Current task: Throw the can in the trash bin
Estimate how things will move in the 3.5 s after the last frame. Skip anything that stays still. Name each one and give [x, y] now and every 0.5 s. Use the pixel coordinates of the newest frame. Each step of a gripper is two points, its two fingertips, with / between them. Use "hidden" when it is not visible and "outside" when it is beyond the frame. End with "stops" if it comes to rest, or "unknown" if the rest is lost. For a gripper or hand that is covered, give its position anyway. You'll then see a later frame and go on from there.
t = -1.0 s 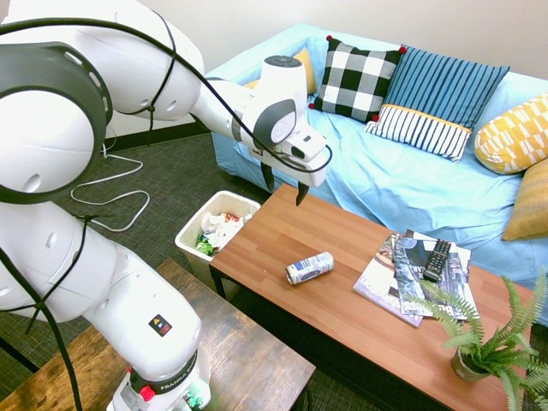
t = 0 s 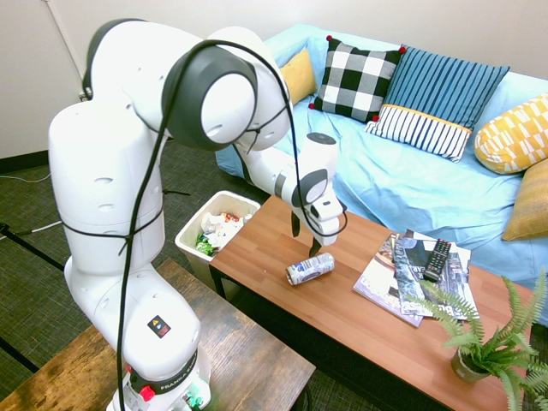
silver and blue can: [310, 268] [310, 268] [309, 268] [303, 252] [258, 202] [208, 180] [208, 197] [215, 210]
gripper: [312, 254]/[298, 235] [314, 270]/[303, 252] [317, 277]/[305, 259] [316, 272]/[308, 260] [272, 196]/[265, 191] [211, 185]/[204, 182] [215, 192]/[209, 190] [217, 192]/[208, 189]

